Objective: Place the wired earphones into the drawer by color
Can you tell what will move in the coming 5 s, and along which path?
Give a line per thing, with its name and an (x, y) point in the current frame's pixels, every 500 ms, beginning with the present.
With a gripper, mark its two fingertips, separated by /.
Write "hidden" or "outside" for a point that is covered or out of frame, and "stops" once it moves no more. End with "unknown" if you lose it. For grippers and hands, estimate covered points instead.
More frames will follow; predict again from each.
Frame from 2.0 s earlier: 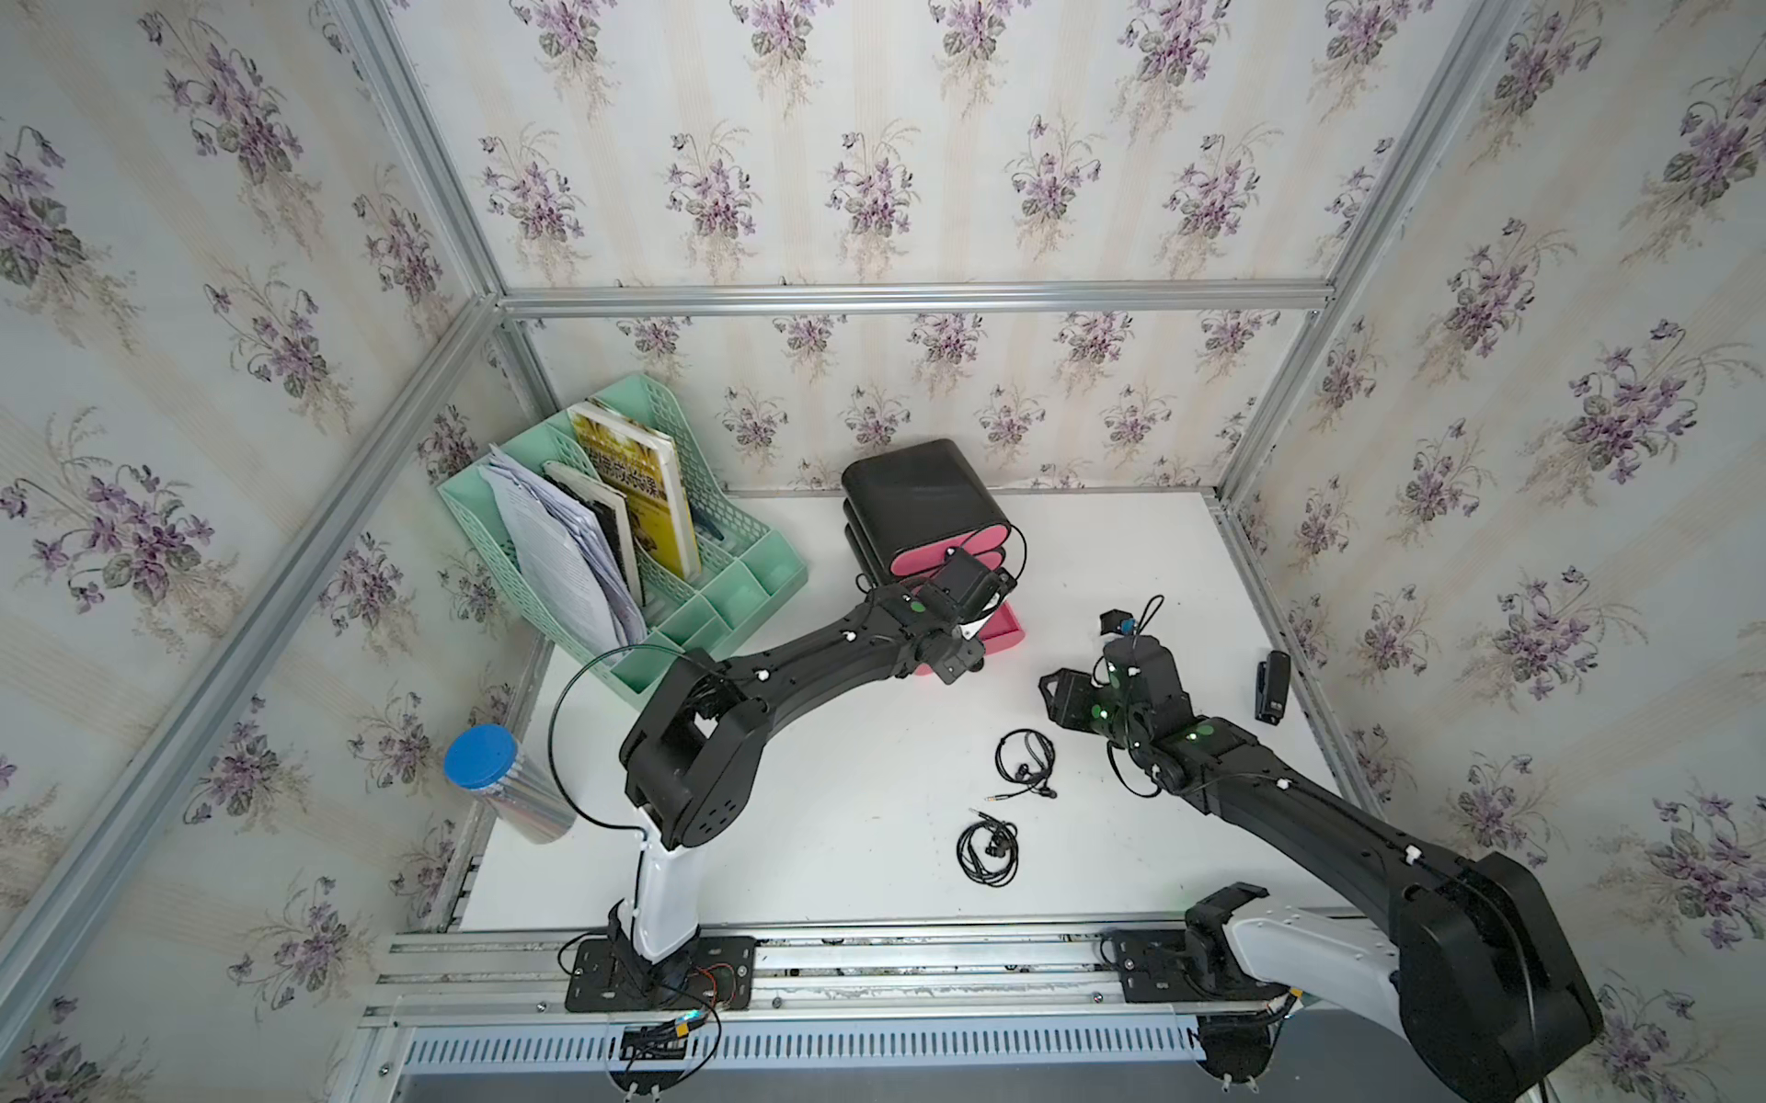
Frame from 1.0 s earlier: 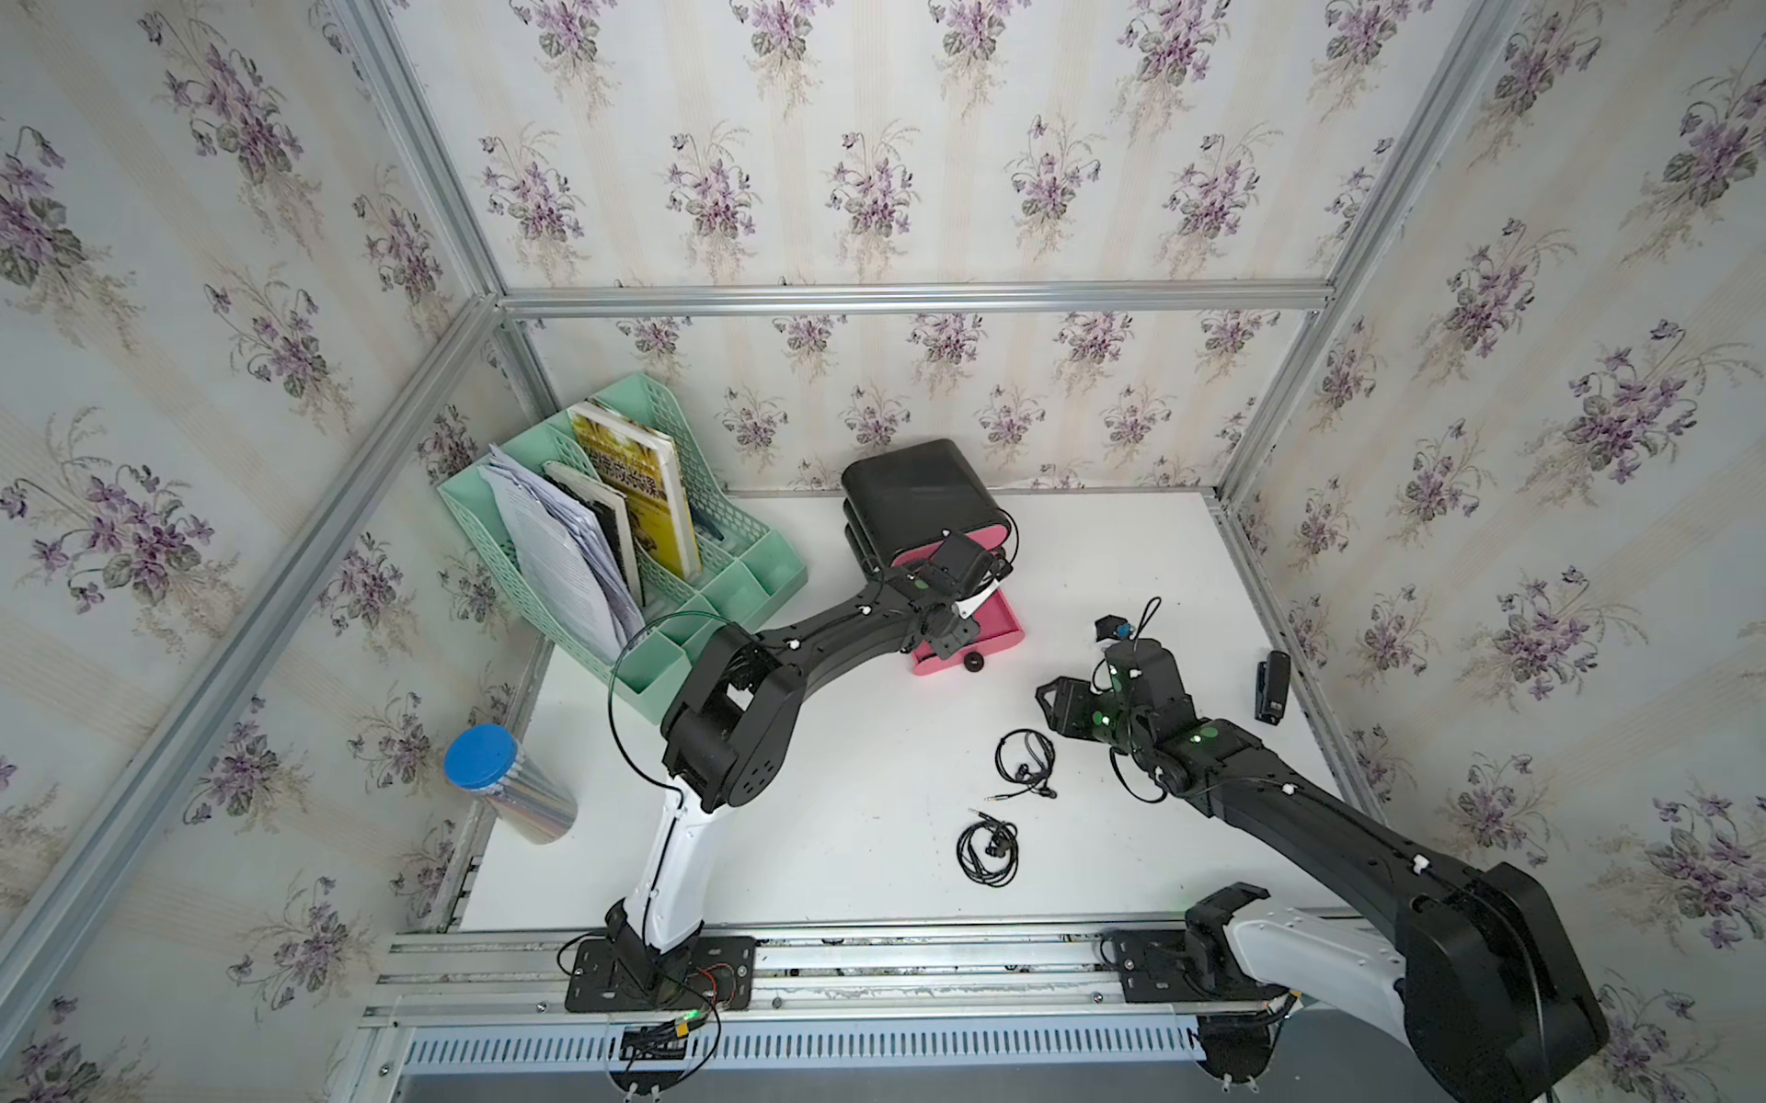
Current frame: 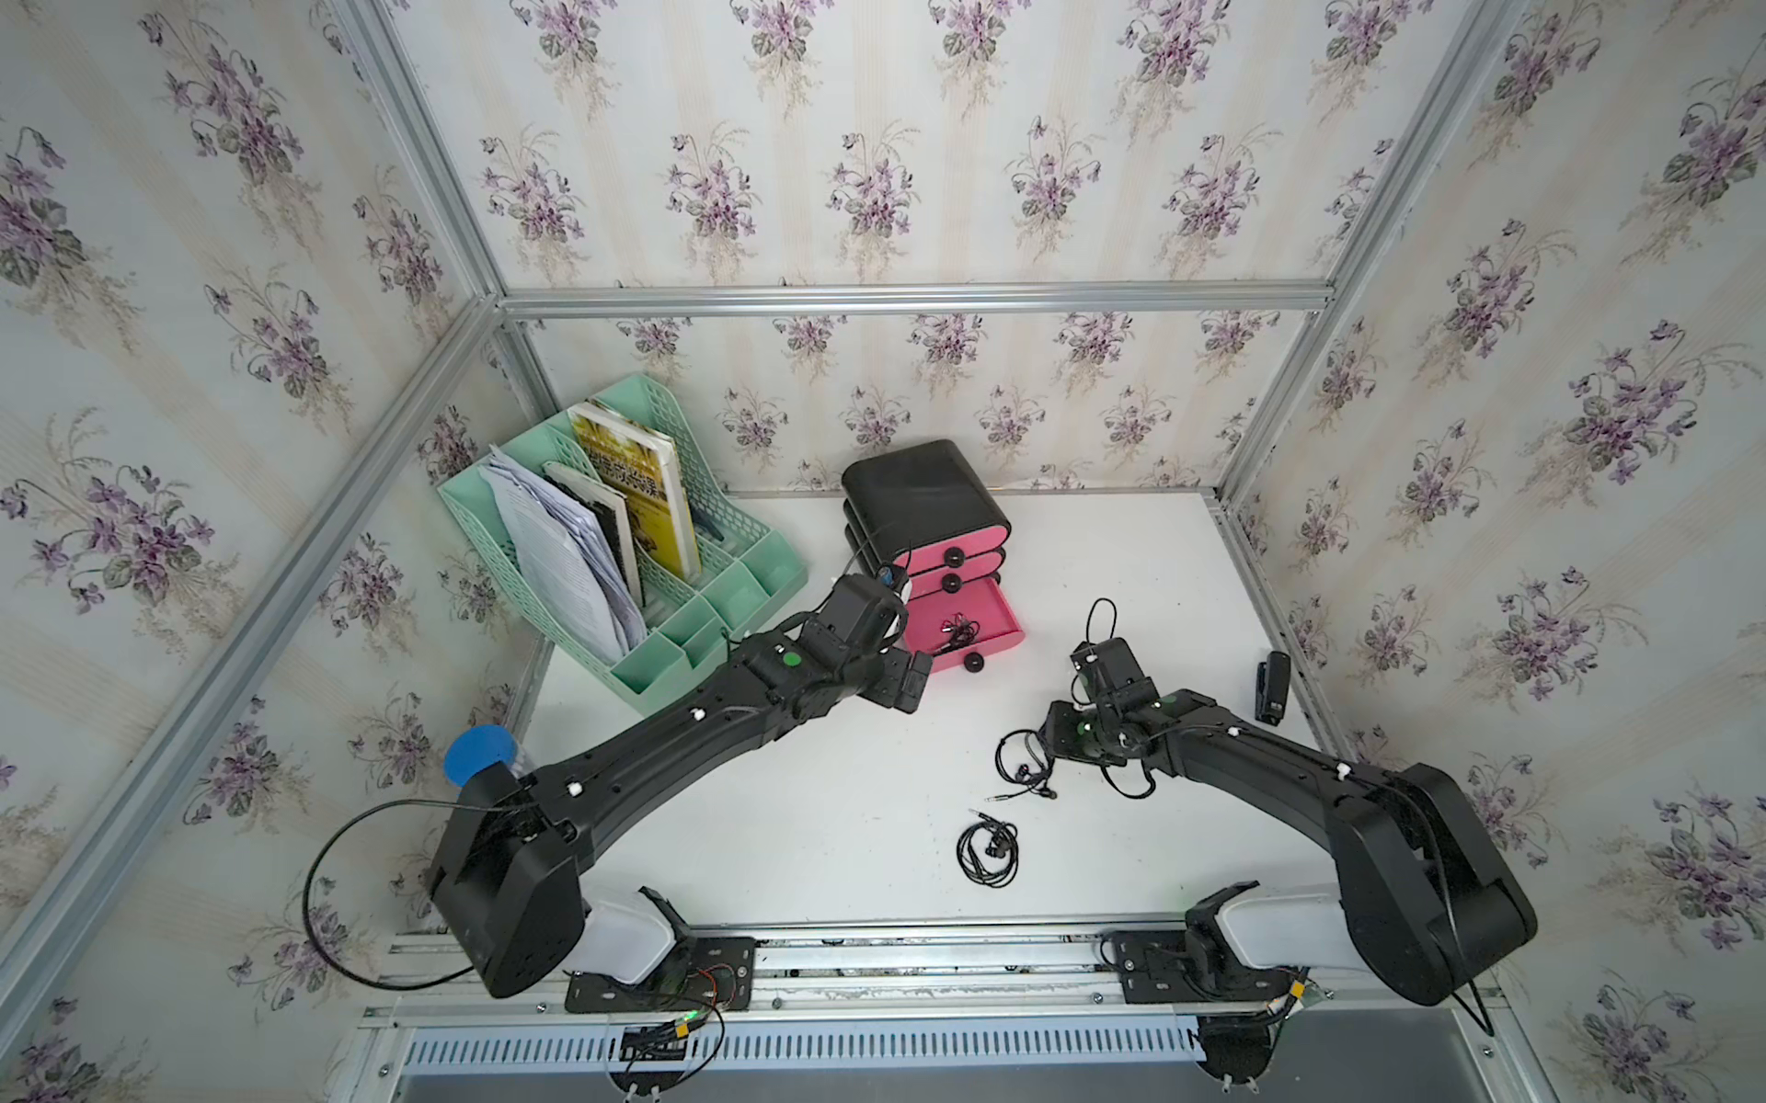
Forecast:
black wired earphones: (1024, 764) (1024, 764) (1019, 757) (1020, 736) (1014, 678) (985, 621) (971, 610) (960, 615) (955, 623) stops
robot's left gripper: (858, 643)/(924, 670) (815, 676)/(883, 699) (811, 678)/(880, 700) (804, 680)/(874, 701) (793, 682)/(864, 699) (777, 693)/(849, 707) stops
robot's right gripper: (1040, 735)/(1063, 740) (1040, 745)/(1059, 749) (1043, 744)/(1046, 745) (1047, 722)/(1050, 723) (1044, 660)/(1047, 661) (1013, 600)/(1016, 602) (997, 602)/(1000, 604) (982, 613)/(984, 614) (981, 623)/(983, 625) (980, 619)/(982, 620) (971, 611)/(974, 613)

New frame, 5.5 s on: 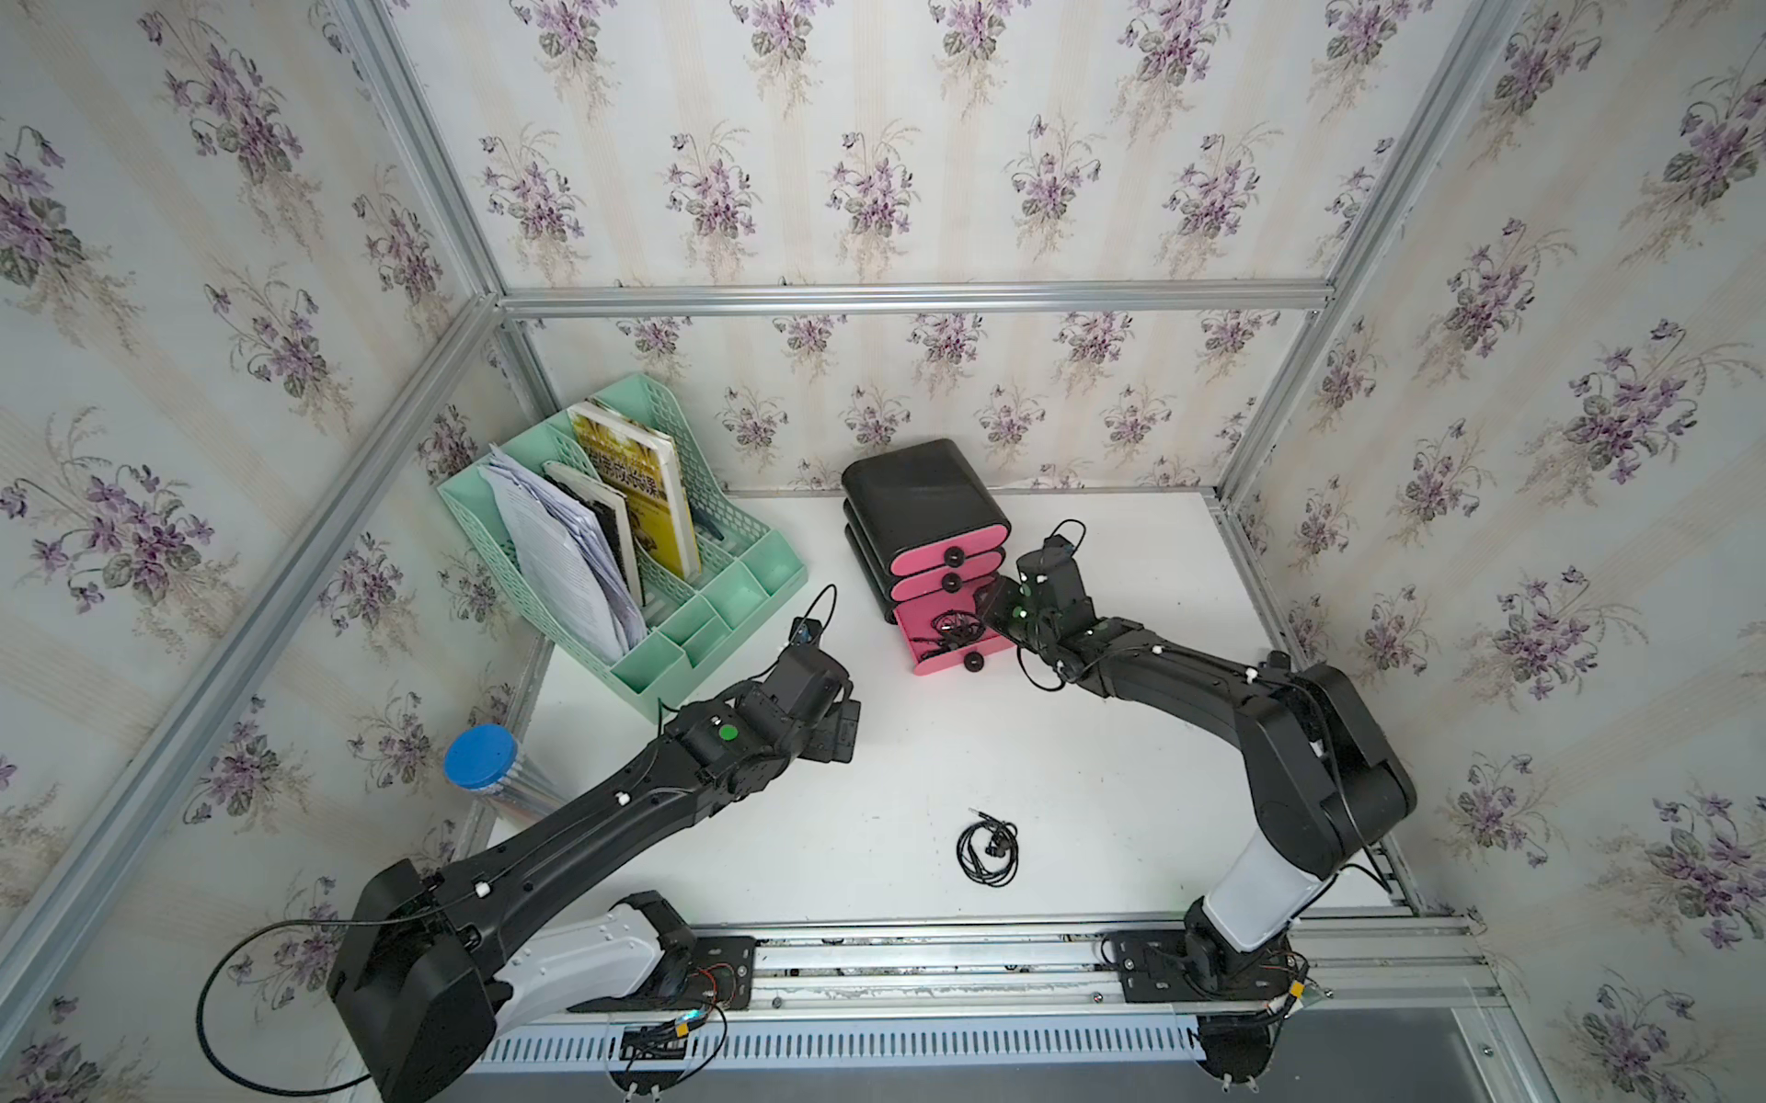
black wired earphones: (988, 849) (988, 849) (988, 849) (988, 849) (983, 848) (976, 832) (984, 776) (991, 686) (1002, 614) (989, 599) (984, 603)
robot's right gripper: (976, 593)/(995, 605) (980, 677)/(1003, 682) (971, 793)/(996, 787) (994, 825)/(1017, 821) (997, 828)/(1009, 826) (999, 818)/(1001, 817) (995, 762)/(996, 762) (1002, 674)/(1004, 674) (1010, 598)/(1012, 598) (1003, 590)/(1004, 590) (984, 596)/(988, 597)

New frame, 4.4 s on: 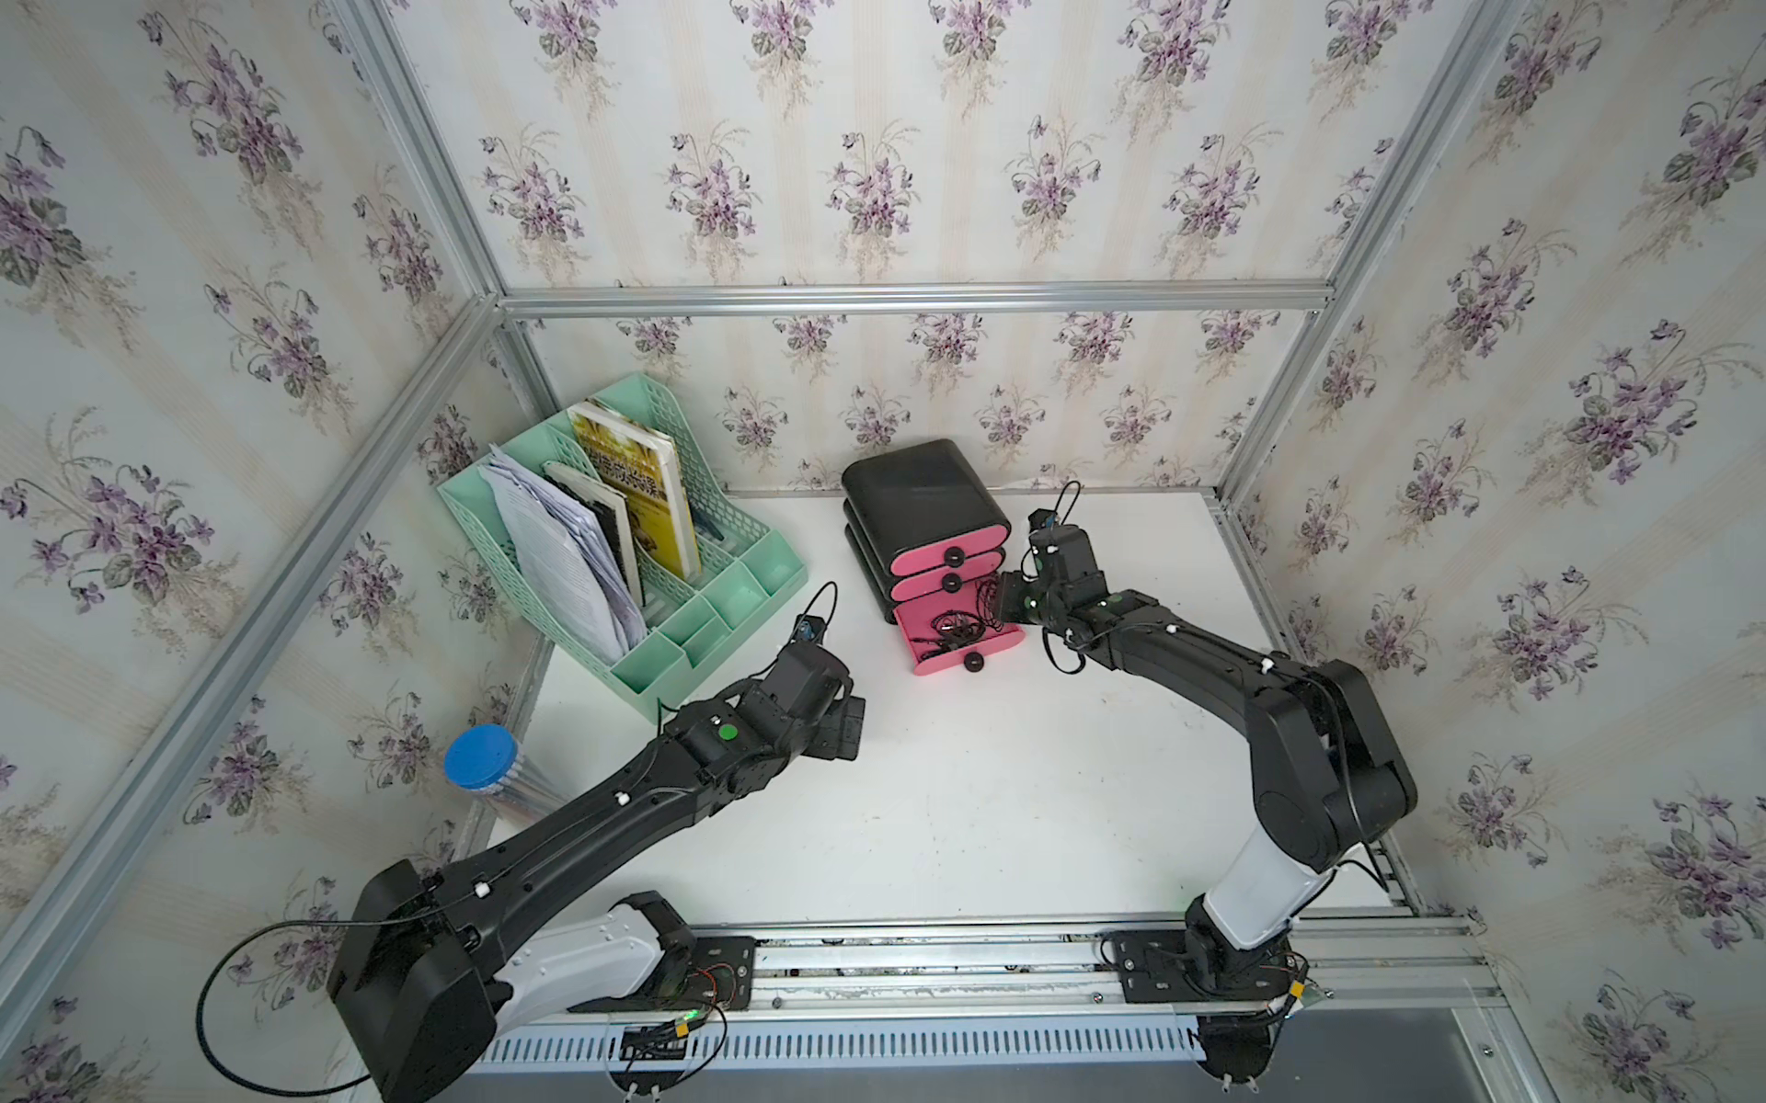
black wired earphones: (991, 598) (985, 602) (977, 605) (969, 610) (963, 617) (959, 622) (961, 622) (968, 620) (968, 620) (967, 615) (958, 599)
robot's right gripper: (1004, 588)/(1005, 588) (990, 597)/(992, 597) (966, 588)/(981, 593) (955, 619)/(968, 623) (944, 640)/(957, 644) (932, 636)/(946, 639) (934, 626)/(948, 630) (979, 654)/(995, 657) (992, 660)/(1000, 662) (987, 638)/(995, 641) (977, 623)/(985, 626)

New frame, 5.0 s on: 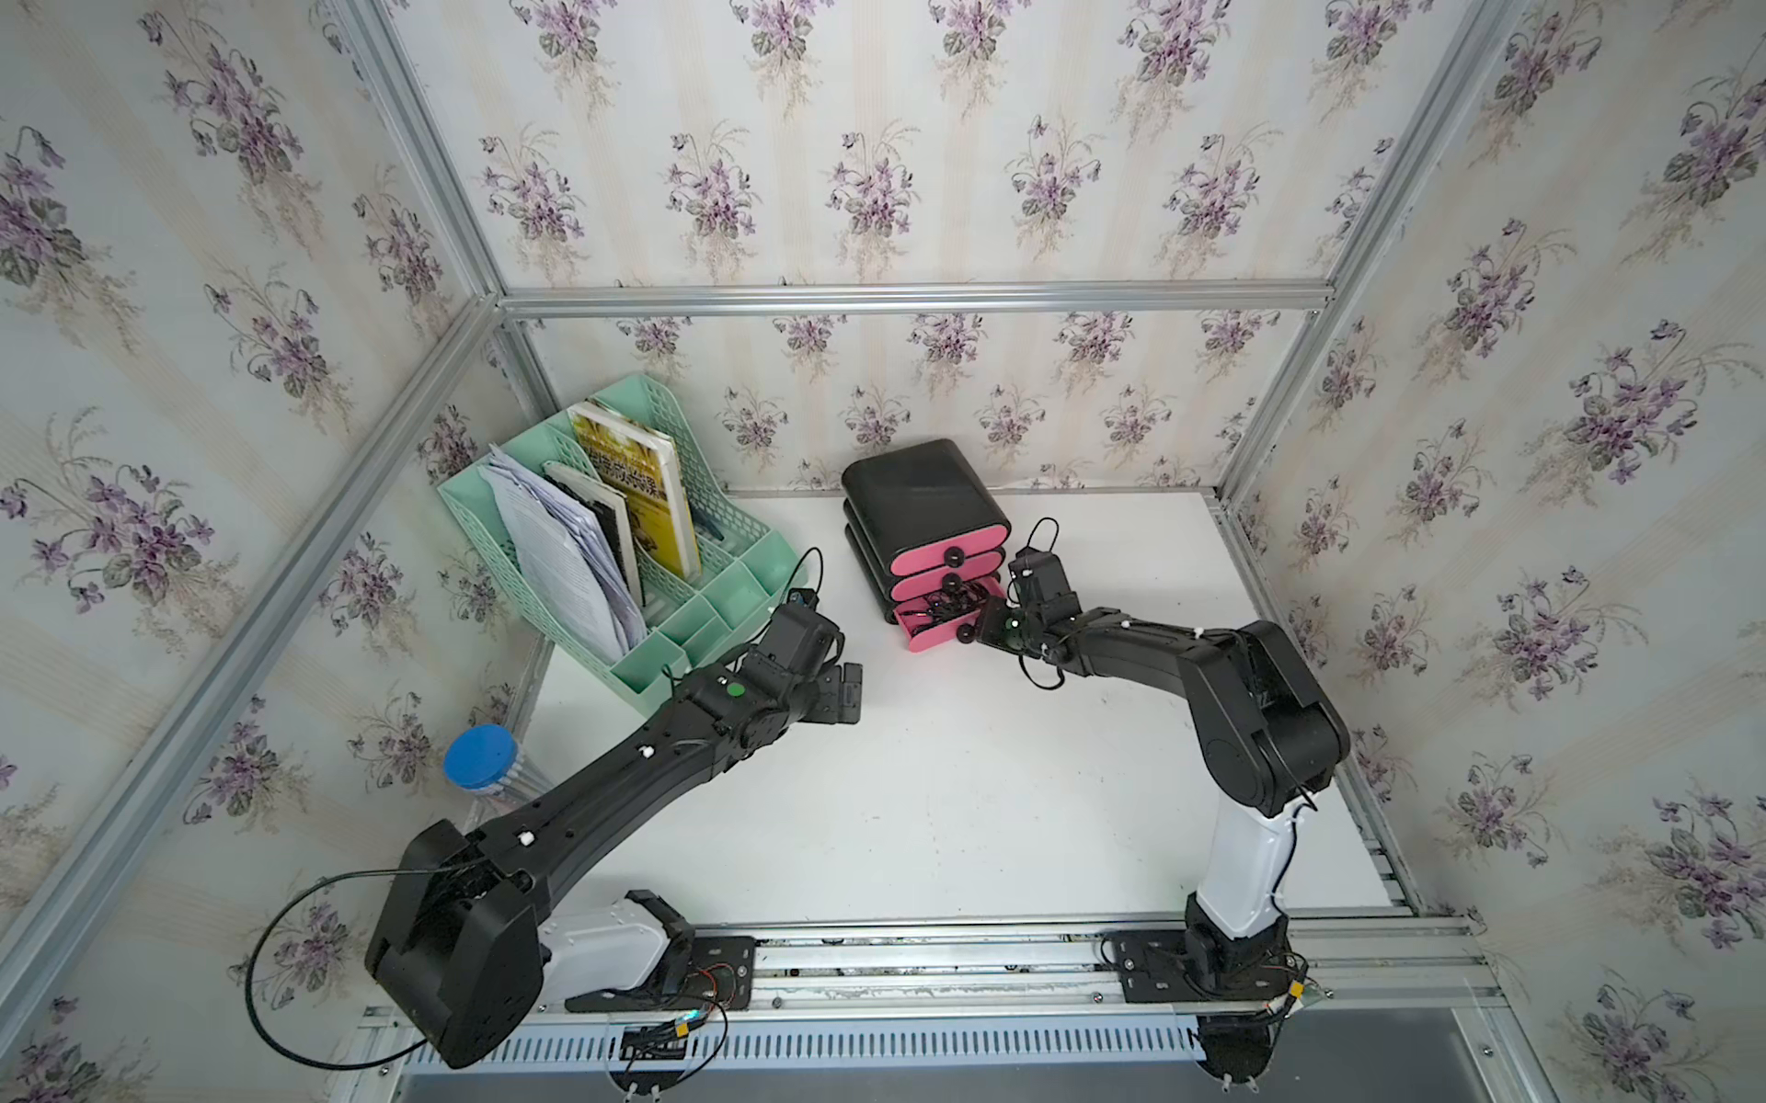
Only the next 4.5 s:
robot's left gripper: (785, 679)/(855, 685) (783, 680)/(852, 685) (782, 682)/(852, 687) (782, 683)/(852, 687) (780, 685)/(850, 689) (779, 679)/(849, 683) (739, 649)/(815, 652) (669, 638)/(748, 645) (636, 656)/(708, 654) (674, 634)/(739, 640)
robot's right gripper: (976, 622)/(984, 625) (967, 609)/(974, 611) (961, 601)/(968, 604) (958, 598)/(965, 601) (955, 591)/(961, 595) (963, 591)/(969, 595) (1027, 587)/(1045, 593) (1076, 609)/(1148, 615) (1106, 609)/(1179, 621) (1132, 616)/(1202, 632)

